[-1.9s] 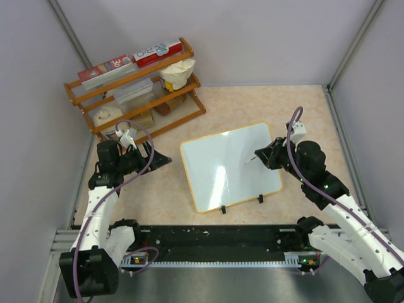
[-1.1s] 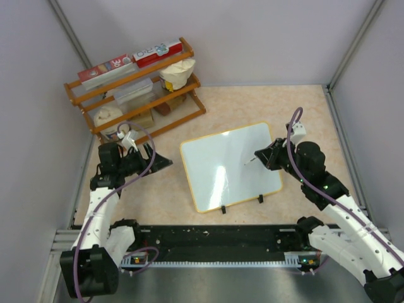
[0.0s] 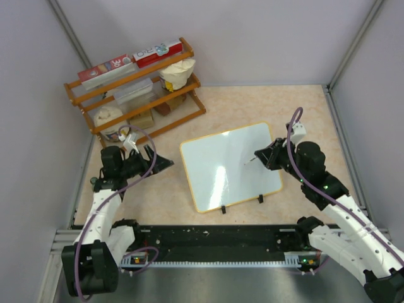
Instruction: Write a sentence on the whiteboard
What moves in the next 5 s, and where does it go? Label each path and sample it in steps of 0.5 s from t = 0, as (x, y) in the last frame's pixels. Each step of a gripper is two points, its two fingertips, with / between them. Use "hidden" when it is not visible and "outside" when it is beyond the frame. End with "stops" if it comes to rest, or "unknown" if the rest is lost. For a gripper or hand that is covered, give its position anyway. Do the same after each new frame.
white marker with magenta cap: (261, 155) (260, 154) (259, 155) (257, 155) (244, 153) (230, 147) (220, 143) (212, 139) (209, 135) (208, 137) (210, 140)
robot's left gripper: (162, 166)/(172, 162) (175, 166)/(184, 164) (184, 164)/(192, 163) (190, 161)/(194, 161) (191, 165)/(194, 166) (191, 168)/(192, 168) stops
robot's right gripper: (256, 152)/(257, 152) (255, 151)/(256, 151) (254, 152)/(255, 152) (254, 152)/(255, 152) (242, 148)/(243, 147) (225, 146)/(226, 145) (215, 141)/(216, 140) (207, 137)/(209, 136) (204, 134)/(205, 134) (204, 135)/(205, 134) (206, 139)/(207, 138)

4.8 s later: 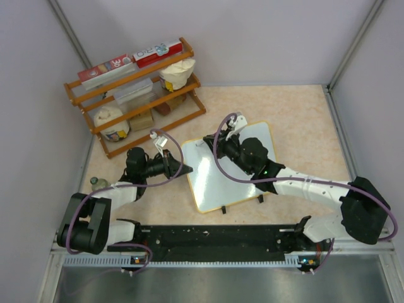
white marker with magenta cap: (208, 139) (212, 142) (215, 136) (214, 137) (213, 137) (212, 138) (211, 141) (212, 146) (217, 147) stops
robot's right gripper: (205, 137)/(206, 137) (208, 141)/(209, 140) (210, 135)/(212, 135) (208, 135)/(209, 135) (209, 135)/(210, 134) (208, 136)/(209, 136) (207, 140)/(208, 140) (208, 145)/(209, 144) (212, 144)/(213, 144) stops

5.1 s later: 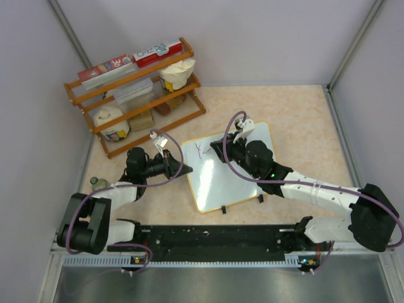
white marker with magenta cap: (216, 144) (216, 146) (218, 145) (217, 144) (219, 143) (224, 140) stops
robot's right gripper: (212, 143)/(213, 142) (212, 145)/(213, 145) (214, 145)/(215, 144) (216, 142)/(217, 142) (215, 143)/(216, 142) (220, 139)/(222, 138) stops

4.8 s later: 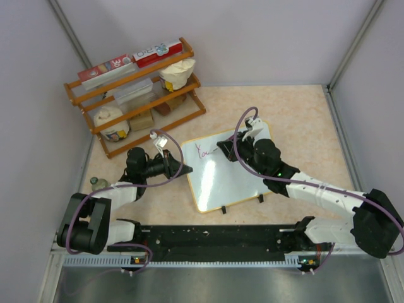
white marker with magenta cap: (223, 143) (223, 142) (224, 141) (226, 140) (227, 139) (227, 139) (226, 139) (228, 138) (232, 136) stops
robot's right gripper: (219, 142)/(220, 142) (220, 140)/(221, 140) (220, 141)/(221, 140) (221, 143)/(222, 143) (222, 140)/(223, 140) (224, 137)/(225, 136) (223, 137)/(224, 137) (222, 139)/(223, 139) (229, 134)/(230, 134) (227, 136)/(228, 136) (227, 137)/(228, 137)

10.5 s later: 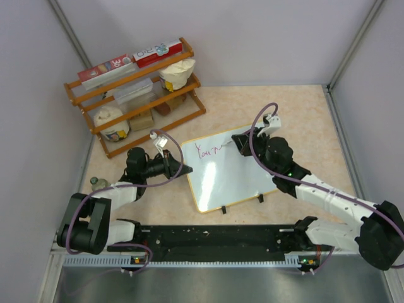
white marker with magenta cap: (237, 136) (235, 137) (235, 141) (237, 142) (241, 142) (251, 137) (254, 139) (254, 140) (252, 140) (252, 137) (251, 136)
robot's right gripper: (234, 135)/(235, 135) (231, 135)/(232, 135) (231, 140)/(232, 139) (234, 141)/(235, 141) (238, 141)/(239, 141) (247, 134)/(248, 134) (251, 137)/(252, 137) (250, 139)/(251, 139) (247, 137)/(248, 137) (245, 136)/(246, 136) (249, 133)/(250, 133)

